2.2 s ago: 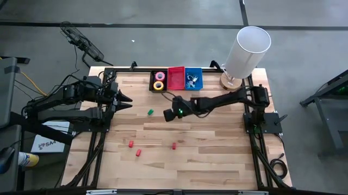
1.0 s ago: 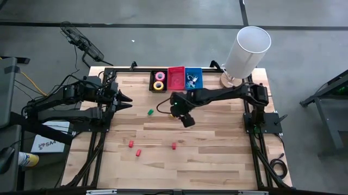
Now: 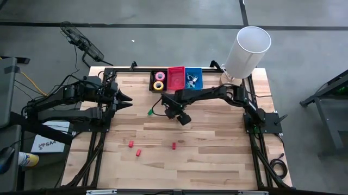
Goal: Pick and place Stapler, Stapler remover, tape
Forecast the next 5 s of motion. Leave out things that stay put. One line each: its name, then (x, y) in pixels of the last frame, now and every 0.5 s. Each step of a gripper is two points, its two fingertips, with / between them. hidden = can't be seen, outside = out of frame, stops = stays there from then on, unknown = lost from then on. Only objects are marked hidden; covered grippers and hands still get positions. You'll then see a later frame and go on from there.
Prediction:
robot's right gripper: (178, 118)/(174, 112) (179, 117)/(177, 114) (178, 116)/(177, 114) (173, 107)/(173, 105) (174, 86)/(175, 84) (172, 79)/(174, 78) (175, 82)/(177, 81) (174, 83)/(178, 81) (174, 84)/(179, 82) (175, 80)/(180, 78) (183, 83)/(189, 80)

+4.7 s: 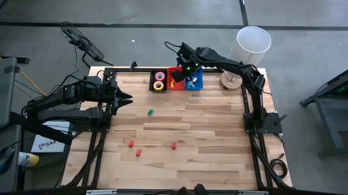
robot's left gripper: (132, 97)/(133, 101) (138, 99)/(140, 103) (139, 104)/(144, 111) (143, 107)/(148, 115) (148, 107)/(153, 114) (148, 109)/(153, 116) (148, 110)/(153, 115) (148, 111)/(151, 114) (149, 113)/(150, 115) (154, 114)/(155, 116) (167, 97)/(169, 100)
robot's right gripper: (177, 80)/(182, 78) (190, 87)/(195, 83) (196, 99)/(203, 94) (200, 106)/(207, 102) (209, 107)/(216, 104) (215, 105)/(221, 101) stops

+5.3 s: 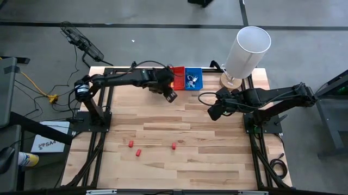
robot's left gripper: (170, 90)/(171, 92) (171, 78)/(173, 79) (173, 79)/(175, 80) (173, 78)/(175, 78) (174, 80)/(176, 80) (174, 80)/(177, 80) (172, 81)/(177, 81) (161, 79)/(166, 82) (149, 89)/(150, 94) (137, 101)/(138, 107) (127, 111)/(132, 116)

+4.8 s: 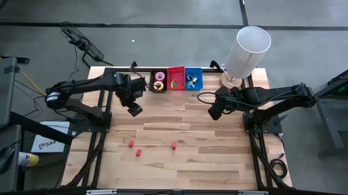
robot's left gripper: (131, 108)/(135, 112) (123, 118)/(129, 121) (124, 131)/(131, 133) (125, 138)/(131, 140) (126, 141)/(133, 143) (127, 145)/(134, 147) (128, 146)/(132, 147) (130, 146)/(132, 147) (137, 141)/(139, 142) (150, 124)/(152, 125) (159, 101)/(161, 102)

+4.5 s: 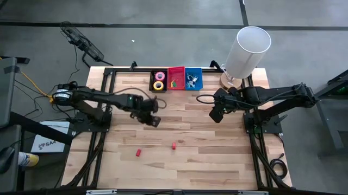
robot's left gripper: (150, 124)/(152, 125) (159, 101)/(161, 102) (165, 87)/(166, 87) (170, 83)/(172, 84) (177, 77)/(179, 77) (178, 78)/(180, 79) (176, 80)/(179, 81) (173, 80)/(179, 82) (164, 84)/(169, 88) (148, 90)/(154, 94) (135, 108)/(141, 112)

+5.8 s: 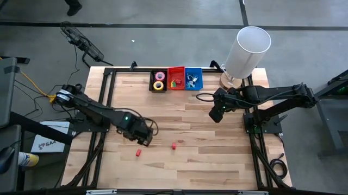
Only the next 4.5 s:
robot's left gripper: (134, 138)/(141, 141) (132, 146)/(138, 149) (135, 149)/(141, 152) (134, 154)/(140, 158) (135, 153)/(141, 156) (135, 151)/(141, 154) (136, 152)/(139, 153) (139, 151)/(141, 152) (149, 136)/(151, 137) (163, 111)/(165, 111)

